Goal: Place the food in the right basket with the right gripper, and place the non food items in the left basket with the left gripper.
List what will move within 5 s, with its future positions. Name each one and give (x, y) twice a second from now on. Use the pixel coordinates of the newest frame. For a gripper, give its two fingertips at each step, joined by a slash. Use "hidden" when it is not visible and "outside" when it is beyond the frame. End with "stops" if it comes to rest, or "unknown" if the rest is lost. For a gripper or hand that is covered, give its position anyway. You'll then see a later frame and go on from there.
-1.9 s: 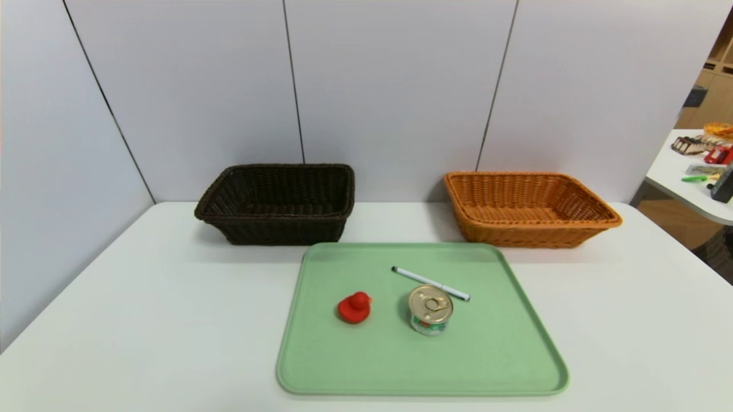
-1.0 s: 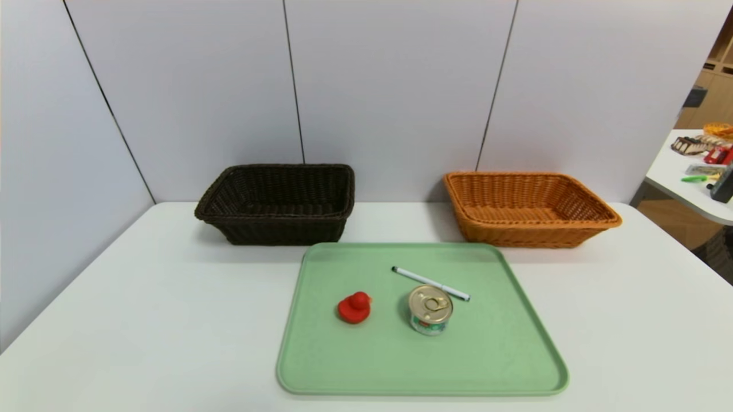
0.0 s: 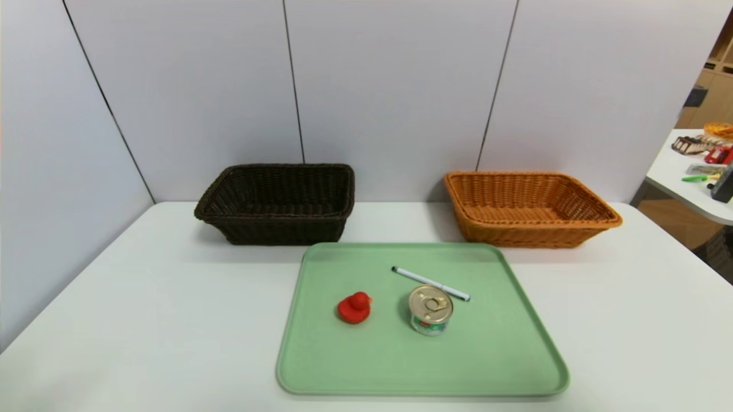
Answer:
small tin can: (429, 310) (429, 310) (429, 310) (429, 310) (429, 310) (429, 310) (429, 310) (429, 310) (429, 310) (424, 305) (407, 291)
left gripper: outside (69, 324)/(16, 302) (134, 318)/(69, 296) (192, 292)/(130, 278) (226, 290)/(169, 279) (227, 291)/(171, 279) (226, 292)/(170, 280) (224, 292)/(168, 280) stops
right gripper: outside outside (557, 365)/(579, 296) (468, 319)/(507, 275) (429, 319)/(472, 279) (403, 328)/(448, 285) (401, 331)/(447, 288) (401, 332)/(447, 289) (399, 332)/(446, 290) (403, 328)/(441, 293) (413, 318)/(432, 300)

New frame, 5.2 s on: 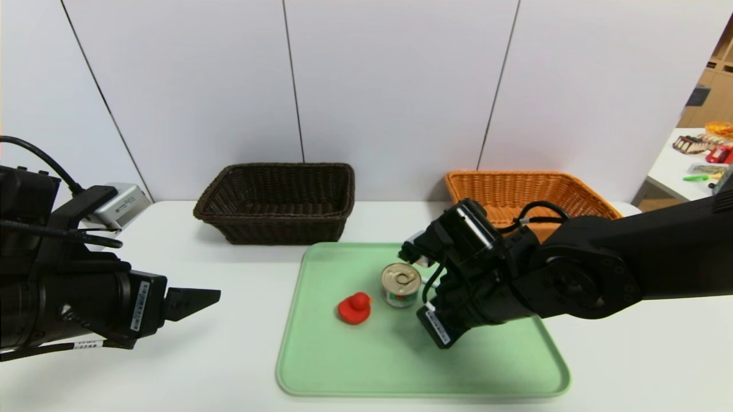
right gripper: (417, 314)/(428, 303) (417, 309)/(428, 300) (419, 302)/(429, 293) (419, 298)/(434, 285) (414, 308)/(442, 280) (404, 318)/(445, 278) (392, 320)/(433, 280) (383, 312)/(427, 277) (373, 305)/(420, 273) stops

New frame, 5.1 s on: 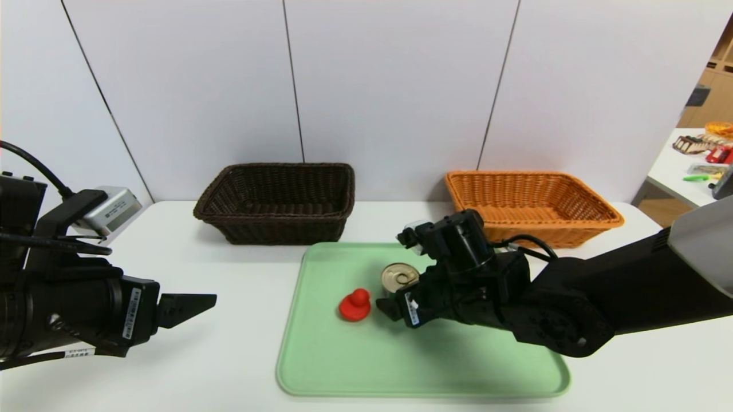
small tin can: (401, 285) (401, 285) (401, 285) (401, 285) (402, 284) (404, 281) (410, 263) (423, 243) (460, 218) (497, 193) (525, 178)
right gripper: (376, 302)/(423, 274) (374, 300)/(422, 273) (371, 295)/(419, 271) (373, 298)/(420, 274) (379, 297)/(419, 276) (384, 295)/(419, 277) (390, 277)/(427, 258) (402, 257)/(441, 239) (439, 229)/(476, 214) (477, 201)/(510, 190) (505, 181)/(536, 172)

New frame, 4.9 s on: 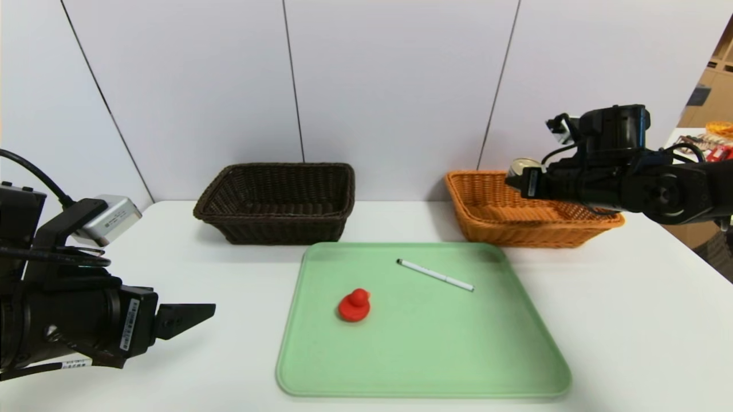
small tin can: (525, 174) (525, 189) (525, 204) (526, 217) stops
left gripper: (215, 309)/(157, 296) (215, 309)/(157, 297) (215, 310)/(156, 297) (214, 309)/(156, 296) (210, 292)/(152, 280) (206, 275)/(149, 264) (251, 281)/(197, 269) (299, 288)/(249, 275) (345, 292)/(300, 277) (368, 298)/(332, 278) (376, 315)/(342, 287)
right gripper: (505, 181)/(536, 172) (505, 183)/(538, 173) (505, 185)/(539, 174) (509, 188)/(544, 176) (561, 203)/(592, 193) (614, 219)/(640, 209) (645, 238)/(675, 223) (676, 258)/(708, 236) (697, 273)/(732, 247) (691, 275)/(732, 248) (685, 273)/(732, 247)

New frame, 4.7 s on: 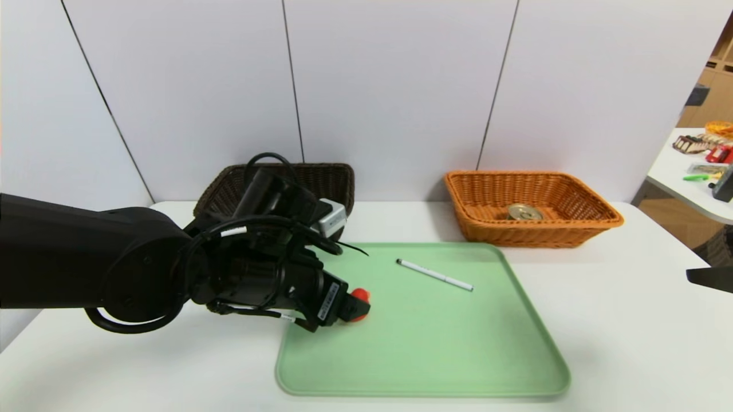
red rubber duck: (355, 306) (355, 306) (355, 306) (356, 306) (359, 306) (356, 292) (337, 229) (290, 168) (271, 166) (275, 182) (285, 198)
left gripper: (370, 308)/(338, 283) (381, 321)/(346, 290) (385, 325)/(349, 292) (380, 322)/(351, 296) (370, 315)/(355, 300) (368, 300)/(353, 287) (349, 237)/(332, 227) (300, 174)/(284, 168) (281, 170)/(267, 165) (283, 175)/(262, 169) (288, 178)/(260, 171)
right gripper: (686, 275)/(732, 248) (685, 271)/(732, 245) (681, 271)/(732, 245) (679, 271)/(732, 244) (678, 270)/(732, 244) (678, 272)/(732, 245) (676, 279)/(732, 252) (677, 282)/(732, 254) (677, 281)/(732, 253) (673, 270)/(727, 246) (668, 256)/(718, 237)

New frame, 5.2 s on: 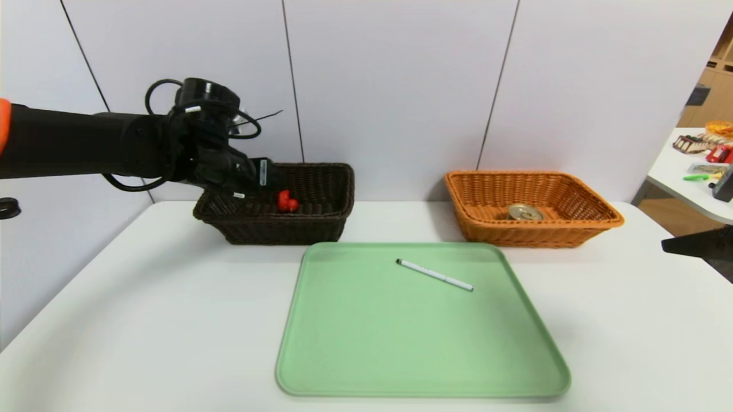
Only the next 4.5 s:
left gripper: (287, 176)/(254, 169) (254, 184)/(216, 180) (197, 212)/(149, 207) (165, 229)/(120, 223) (150, 237)/(105, 232) (145, 245)/(98, 240) (144, 248)/(97, 243) (143, 250)/(97, 244) (142, 252)/(96, 246) (141, 255)/(94, 249)
right gripper: (662, 244)/(710, 229) (583, 222)/(625, 208) (511, 238)/(547, 222) (465, 256)/(496, 235) (426, 271)/(460, 248) (405, 280)/(444, 254) (395, 284)/(438, 258) (388, 287)/(433, 261) (386, 290)/(432, 265) (393, 295)/(434, 270)

